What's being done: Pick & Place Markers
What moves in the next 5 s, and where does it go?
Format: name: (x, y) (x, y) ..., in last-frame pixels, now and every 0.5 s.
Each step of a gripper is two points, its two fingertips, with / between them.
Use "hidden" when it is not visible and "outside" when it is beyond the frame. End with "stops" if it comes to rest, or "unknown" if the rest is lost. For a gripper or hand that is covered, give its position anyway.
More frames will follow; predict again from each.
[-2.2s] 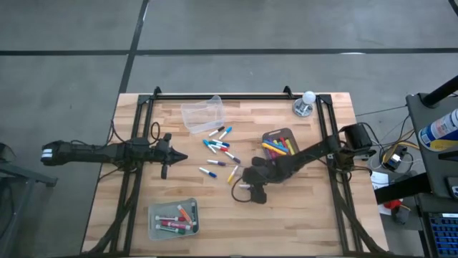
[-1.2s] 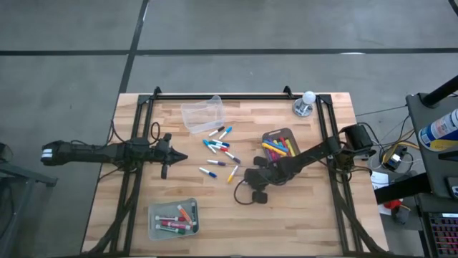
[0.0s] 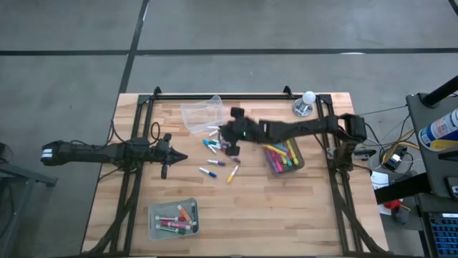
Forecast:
orange-capped white marker: (217, 128) (211, 105) (205, 112) (210, 119) hidden hidden (210, 113) stops
robot's right gripper: (219, 131)/(219, 129) (212, 108)/(212, 106) (207, 113)/(207, 112) (206, 116)/(208, 110) (211, 122)/(212, 115) (218, 136)/(218, 130) (229, 166)/(228, 161) (233, 174)/(232, 170) (234, 175)/(233, 172) (232, 171)/(232, 170) (225, 161)/(225, 160)

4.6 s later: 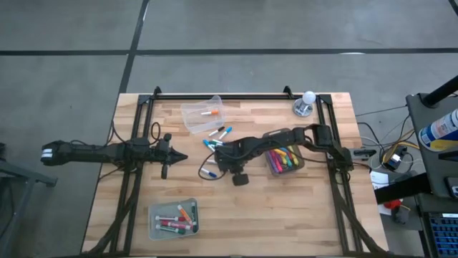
yellow-capped white marker: hidden hidden hidden hidden (205, 102) (207, 106) (209, 109) (210, 110) (210, 117) (208, 122) hidden
robot's right gripper: (231, 170)/(230, 169) (223, 156)/(223, 155) (210, 129)/(210, 127) (205, 105)/(205, 104) (207, 105)/(207, 104) (207, 106)/(208, 105) (209, 112)/(209, 111) (210, 112)/(210, 111) (209, 113)/(210, 110) (211, 115)/(213, 110) (225, 132)/(225, 128)

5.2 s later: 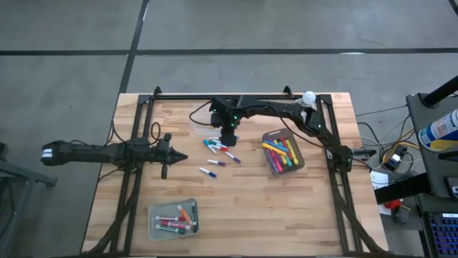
robot's right gripper: (223, 134)/(223, 131) (223, 129)/(223, 126) (227, 147)/(227, 144) (237, 162)/(237, 159) (234, 160)/(235, 152) (236, 161)/(237, 154) (234, 158)/(234, 157) (227, 148)/(227, 146) (217, 124)/(217, 122) (217, 105)/(218, 103) (219, 113)/(220, 111)

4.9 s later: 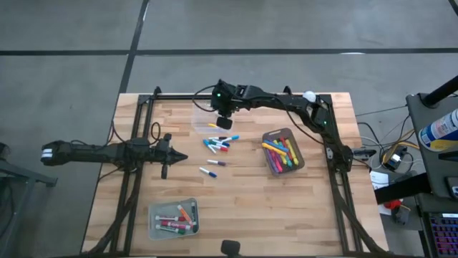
robot's right gripper: (219, 111)/(220, 109) (219, 114)/(220, 112) (218, 113)/(219, 112) (218, 115)/(219, 110) (218, 116)/(219, 111) (226, 132)/(226, 127) (232, 150)/(231, 145) (231, 152)/(230, 149) (229, 143)/(228, 140) stops

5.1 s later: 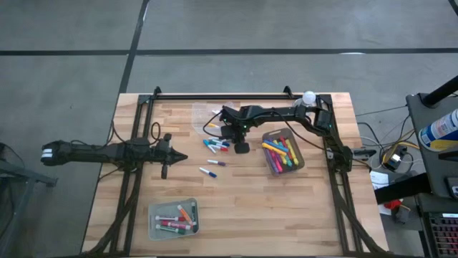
light-blue-capped white marker: (230, 138) hidden hidden hidden (225, 151) (225, 150) (224, 149) (224, 148) hidden hidden hidden
robot's right gripper: (232, 143)/(231, 140) (230, 141)/(229, 138) (229, 137)/(229, 135) (231, 137)/(231, 135) (230, 144)/(230, 144) (229, 147)/(229, 147) (239, 157)/(239, 154) (233, 152)/(234, 148) (233, 154)/(233, 151) stops

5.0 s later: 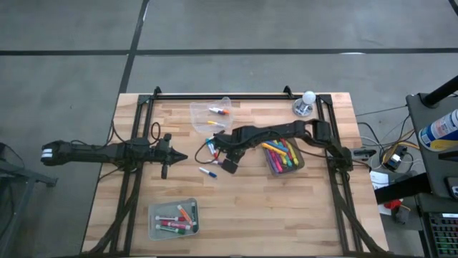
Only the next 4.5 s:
robot's right gripper: (232, 157)/(233, 155) (232, 161)/(233, 158) (234, 157)/(234, 157) (228, 141)/(228, 140) (212, 116)/(213, 115) (213, 108)/(213, 108) (214, 112)/(215, 112) (214, 113)/(215, 111) (211, 116)/(214, 110) (205, 144)/(206, 137)

